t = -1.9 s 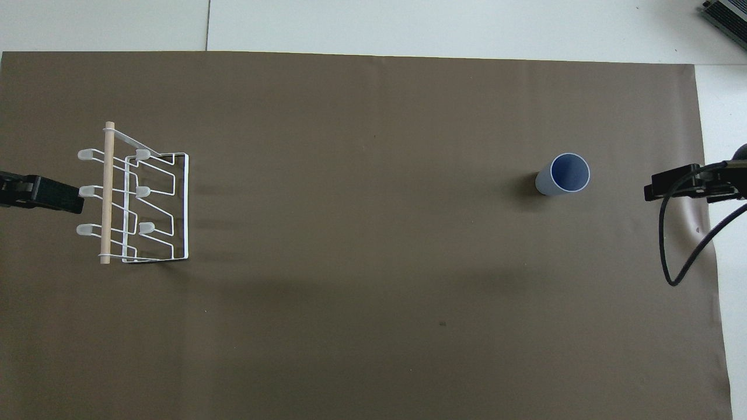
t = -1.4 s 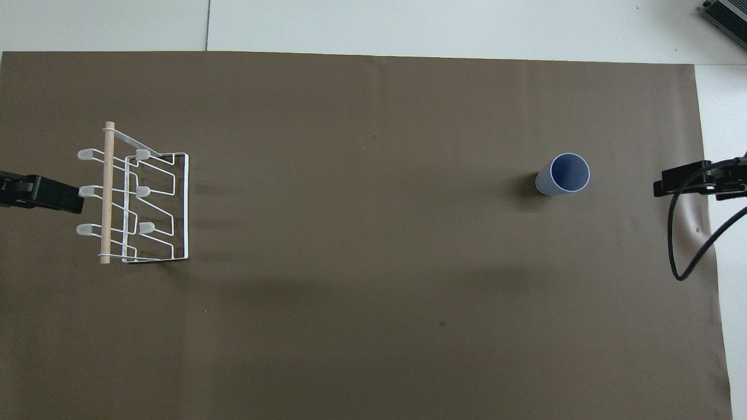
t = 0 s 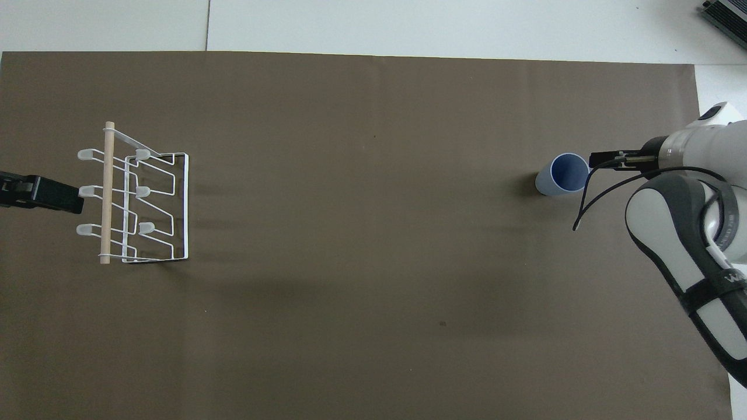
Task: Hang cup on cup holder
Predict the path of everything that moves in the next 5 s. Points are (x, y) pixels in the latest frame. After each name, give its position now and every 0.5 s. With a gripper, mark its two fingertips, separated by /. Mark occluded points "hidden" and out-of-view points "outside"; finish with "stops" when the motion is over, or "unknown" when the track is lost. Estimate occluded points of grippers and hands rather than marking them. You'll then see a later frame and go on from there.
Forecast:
blue plastic cup: (564, 174) (564, 174) (564, 174) (564, 174) (564, 174) (564, 174) (564, 174) (564, 174) (567, 168) (549, 152) (488, 137)
robot's left gripper: (75, 204)/(8, 199) (75, 204)/(8, 199) (75, 204)/(8, 199) (75, 204)/(8, 199) (75, 204)/(8, 199) (75, 204)/(8, 199) (75, 205)/(8, 199) (71, 206)/(5, 202) (67, 212)/(1, 209) (83, 199)/(29, 208) (115, 182)/(82, 218)
robot's right gripper: (635, 162)/(591, 161) (611, 163)/(570, 163) (605, 168)/(566, 167) (609, 170)/(575, 169) (609, 170)/(576, 169) (601, 173)/(569, 172) (594, 175)/(572, 174) (584, 175)/(581, 174) (585, 171)/(583, 171) (569, 155)/(567, 155) (511, 143)/(510, 143)

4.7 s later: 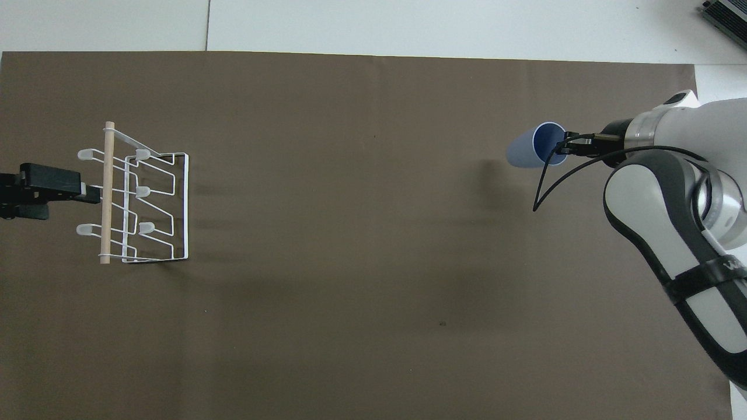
blue plastic cup: (538, 146) (462, 133) (386, 134) (347, 147) (311, 154) (305, 155) stops
robot's left gripper: (94, 194)/(46, 211) (122, 179)/(98, 223) (147, 172)/(146, 232) (207, 141)/(219, 207) (249, 143)/(266, 207) (260, 148)/(280, 210) (266, 144)/(288, 204) (266, 136)/(291, 195) (265, 132)/(290, 191) (265, 129)/(290, 188) (271, 124)/(294, 181)
robot's right gripper: (557, 148)/(556, 148) (483, 140)/(482, 139) (413, 142)/(411, 141) (374, 157)/(372, 156) (340, 164)/(338, 163) (334, 167)/(332, 166) stops

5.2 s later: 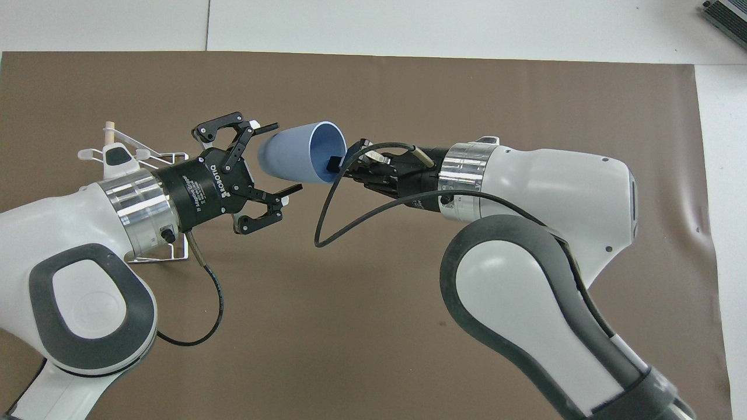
blue plastic cup: (303, 153) (304, 153) (303, 152) (300, 150) (271, 149) (229, 154) (183, 157) (132, 156) (121, 150) (128, 148) (131, 148)
robot's left gripper: (273, 125)/(296, 181) (278, 129)/(295, 175) (277, 128)/(294, 175) (275, 128)/(293, 174) (245, 124)/(258, 169) (217, 129)/(219, 171) (164, 127)/(148, 166) (115, 122)/(88, 160) (104, 113)/(70, 146) (123, 115)/(88, 143) (128, 113)/(93, 139)
robot's right gripper: (332, 166)/(330, 165) (333, 164)/(332, 163) (337, 169)/(325, 159) (346, 175)/(322, 152) (355, 176)/(323, 145) (384, 157)/(355, 123) (463, 115)/(429, 88) (530, 93)/(486, 80) (590, 92)/(539, 92) (642, 114)/(586, 123) (687, 142)/(629, 152)

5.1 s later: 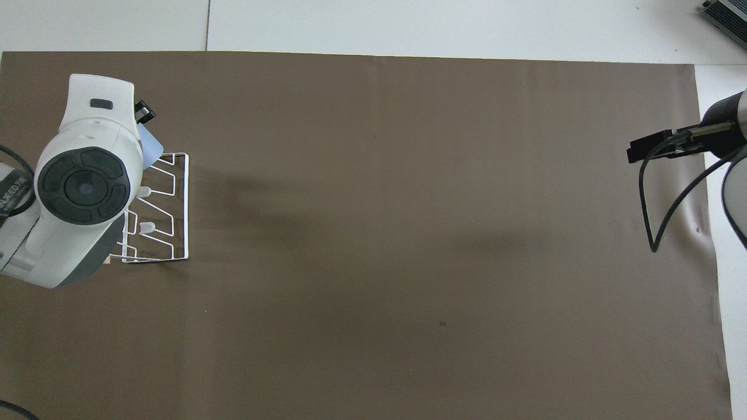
blue plastic cup: (132, 148) (131, 146) (121, 138) (120, 134) (129, 142) (140, 152) (149, 158) (162, 165) stops
robot's left gripper: (128, 113)/(92, 139) (127, 111)/(91, 136) (116, 101)/(80, 128) (117, 97)/(79, 120) (127, 106)/(90, 129) (137, 117)/(101, 140) (141, 126)/(107, 149) (145, 121)/(100, 150) (145, 107)/(100, 136) (134, 109)/(84, 131) (124, 136)/(67, 149)
robot's right gripper: (691, 147)/(632, 155) (697, 167)/(638, 167) (721, 176)/(660, 172) (709, 179)/(647, 177) (710, 180)/(648, 178) (712, 183)/(651, 179) (720, 168)/(658, 164) (725, 160)/(663, 156) (717, 161)/(656, 154) stops

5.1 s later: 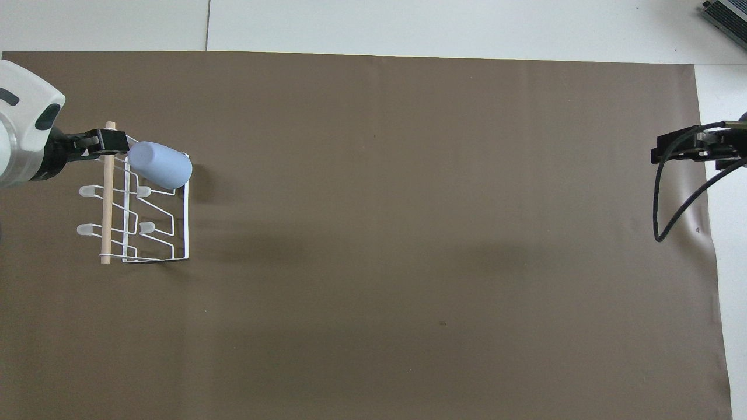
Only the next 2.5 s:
robot's left gripper: (119, 145)/(60, 156) (104, 178)/(38, 179) (98, 197)/(31, 195) (83, 190)/(15, 191) (80, 199)/(13, 197) (81, 200)/(14, 197)

